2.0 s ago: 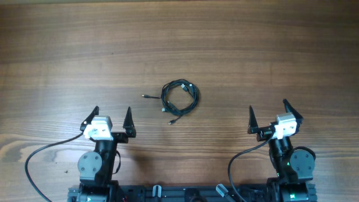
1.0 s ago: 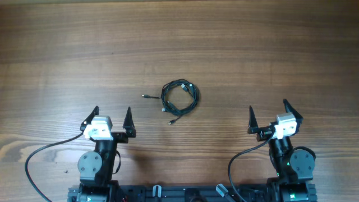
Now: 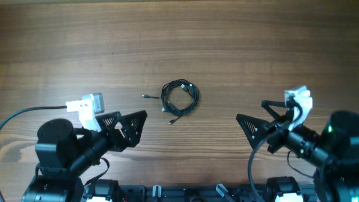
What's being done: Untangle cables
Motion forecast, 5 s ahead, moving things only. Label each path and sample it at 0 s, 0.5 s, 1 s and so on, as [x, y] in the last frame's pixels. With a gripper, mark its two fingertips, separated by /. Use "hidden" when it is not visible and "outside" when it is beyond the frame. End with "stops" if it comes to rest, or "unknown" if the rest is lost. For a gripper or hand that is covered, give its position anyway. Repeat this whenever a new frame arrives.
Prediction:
thick black cable: [181, 98] [181, 98] [181, 98] [181, 98] [180, 98] [181, 95] [187, 83] [192, 82] [196, 87] [197, 89] [198, 91]
black cable with white tag: [179, 99] [179, 99] [179, 99] [179, 99] [178, 99] [180, 95] [186, 83] [192, 80] [196, 86] [197, 89] [198, 90]
thin black cable: [178, 98] [178, 98] [178, 98] [178, 98] [177, 99] [179, 95] [184, 83] [190, 82] [194, 87] [196, 89] [197, 91]
robot's left gripper: [120, 112]/[144, 112] [102, 93]/[133, 84] [92, 98]/[125, 88] [86, 100]/[121, 91] [86, 101]/[121, 92] [86, 102]/[121, 93] [112, 94]/[115, 93] [155, 93]/[178, 98] [172, 90]/[181, 92] [162, 88]/[178, 93] [176, 90]/[189, 97]
robot's right gripper: [239, 116]/[262, 103] [242, 93]/[271, 85] [189, 92]/[216, 80] [183, 92]/[198, 93] [184, 100]/[199, 101] [193, 105]/[194, 105] [203, 76]/[204, 75] [215, 78]/[216, 78] [217, 82]/[218, 81] [218, 84]/[219, 84] [219, 87]/[219, 87]

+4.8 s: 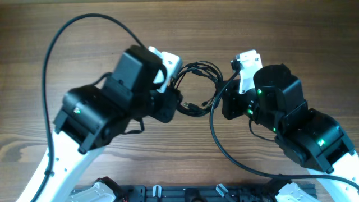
thick black cable: [197, 90] [199, 93] [199, 93] [199, 93] [199, 93] [199, 93] [202, 97] [201, 90] [205, 90] stops
black cable with white tag: [197, 89] [199, 92] [199, 92] [199, 93] [199, 93] [199, 93] [201, 96] [201, 89] [205, 89] stops
thin black cable: [196, 90] [198, 93] [198, 93] [198, 93] [198, 93] [198, 93] [199, 98] [199, 90] [204, 90] [204, 91] [205, 92]
robot's left gripper: [168, 92]/[182, 99] [174, 88]/[187, 94] [175, 88]/[182, 91] [174, 87]/[183, 91] [174, 87]/[181, 90] [177, 89]/[177, 89] [175, 110]/[175, 110] [169, 105]/[169, 105] [173, 94]/[191, 103] [175, 88]/[185, 93] [174, 78]/[183, 81]

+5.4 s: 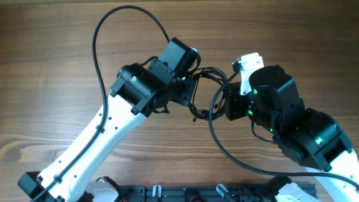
thick black cable: [207, 94] [207, 94] [206, 99] [206, 101] [198, 81] [190, 121] [188, 132] [188, 132] [188, 131] [184, 100] [169, 74]
black cable with white tag: [207, 93] [207, 93] [200, 102] [193, 101] [195, 80] [188, 121] [186, 133] [187, 132] [187, 132] [184, 99] [169, 72]
thin black cable: [206, 94] [206, 94] [199, 103] [190, 100] [193, 79] [185, 118] [183, 127] [184, 125] [185, 123] [183, 96] [169, 74]
robot's left gripper: [180, 85]/[186, 87] [183, 87]/[183, 87] [166, 105]/[166, 105] [137, 74]/[138, 74] [112, 90]/[112, 90] [132, 88]/[170, 88] [115, 89]/[154, 88] [64, 119]/[106, 113] [62, 122]/[104, 116] [66, 123]/[108, 117] [93, 110]/[132, 107]
robot's right gripper: [224, 86]/[225, 86] [224, 86]/[225, 86] [225, 85]/[226, 85] [227, 89]/[228, 89] [214, 68]/[215, 67] [194, 84]/[197, 80] [210, 110]/[241, 102] [198, 117]/[216, 112] [198, 134]/[207, 130] [191, 87]/[192, 87] [166, 55]/[166, 55]

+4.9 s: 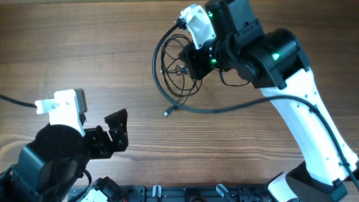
thick black cable: [179, 72] [178, 76] [190, 84] [185, 99] [189, 104] [203, 87] [247, 90] [240, 93] [195, 108] [198, 110] [199, 111]
black cable with white tag: [181, 70] [177, 75] [185, 85] [174, 104] [164, 113] [154, 93] [172, 97] [180, 110] [187, 128] [187, 126] [187, 123]
thin black cable: [181, 71] [179, 78] [190, 88] [180, 104] [169, 113] [157, 93] [174, 99] [174, 109] [178, 131] [176, 129] [176, 124]
robot's left gripper: [86, 114]/[126, 111] [116, 95]/[153, 93] [143, 74]/[179, 72] [144, 77]/[173, 74] [116, 90]/[124, 89] [48, 109]/[81, 86] [36, 116]/[68, 89] [71, 96]/[108, 84] [108, 83]/[141, 89] [91, 99]/[125, 96] [115, 122]/[145, 116]
robot's right gripper: [177, 56]/[177, 55] [192, 48]/[192, 47] [191, 58]/[191, 57] [207, 68]/[207, 68] [218, 70]/[219, 70] [274, 54]/[274, 54] [334, 59]/[335, 59] [252, 36]/[253, 36] [190, 69]/[190, 69] [192, 70]/[192, 70] [193, 71]/[193, 71]

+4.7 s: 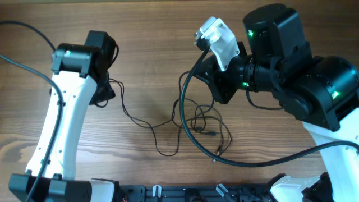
thick black cable: [199, 111] [199, 111] [201, 114] [206, 118] [205, 118] [204, 118] [201, 117] [183, 93] [178, 71] [185, 91] [184, 94]
black cable with white tag: [182, 122] [192, 123] [184, 118] [183, 119] [182, 118] [181, 118] [181, 117] [174, 105] [177, 96] [184, 103] [183, 103]
thin black cable: [170, 125] [182, 124] [177, 121] [174, 121] [171, 118] [169, 117] [169, 117] [168, 115] [174, 114] [177, 116] [178, 116]
robot's left gripper: [63, 108]/[96, 97] [150, 133]/[174, 131] [116, 108]/[146, 104] [161, 111]/[183, 114] [122, 96]/[146, 86] [95, 102]/[119, 87] [95, 104]/[119, 89] [95, 106]/[120, 91] [135, 106]/[153, 102] [150, 83]/[165, 88] [164, 69]/[180, 66]
robot's right gripper: [192, 71]/[192, 71] [193, 71]/[194, 70] [200, 69]/[200, 69] [225, 58]/[266, 51] [197, 99]/[224, 82] [188, 98]/[210, 116] [192, 116]/[192, 117] [171, 68]/[171, 68] [186, 61]/[186, 61] [188, 73]/[189, 73] [187, 80]/[188, 80]

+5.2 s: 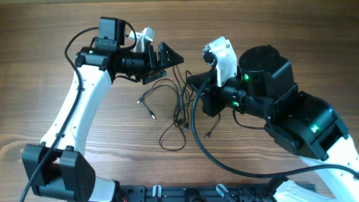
thick black cable: [183, 95] [171, 97] [125, 107] [89, 117] [114, 115] [132, 109] stops
black cable with white tag: [182, 104] [184, 102] [194, 100] [200, 100] [190, 103] [182, 108] [174, 109] [165, 111] [164, 112] [185, 87] [206, 73]
thin black cable: [178, 116] [178, 116] [178, 116] [178, 116] [179, 116] [179, 116] [179, 116] [180, 117] [184, 119] [190, 120] [194, 121]
robot's left gripper: [168, 73]/[183, 60] [184, 74]/[184, 74] [95, 88]/[95, 88] [66, 99]/[66, 99] [124, 91]/[126, 90] [130, 94]/[150, 89] [107, 94]/[132, 83] [94, 93]/[120, 82] [95, 93]/[121, 81] [108, 100]/[131, 89] [138, 105]/[163, 104]
robot's right gripper: [188, 80]/[188, 80] [189, 82]/[189, 82] [227, 68]/[227, 68] [313, 63]/[314, 63] [209, 52]/[231, 44] [206, 96]/[238, 79] [177, 135]/[196, 118] [151, 117]/[163, 104] [171, 114]/[172, 114] [201, 62]/[201, 62] [237, 38]/[238, 37]

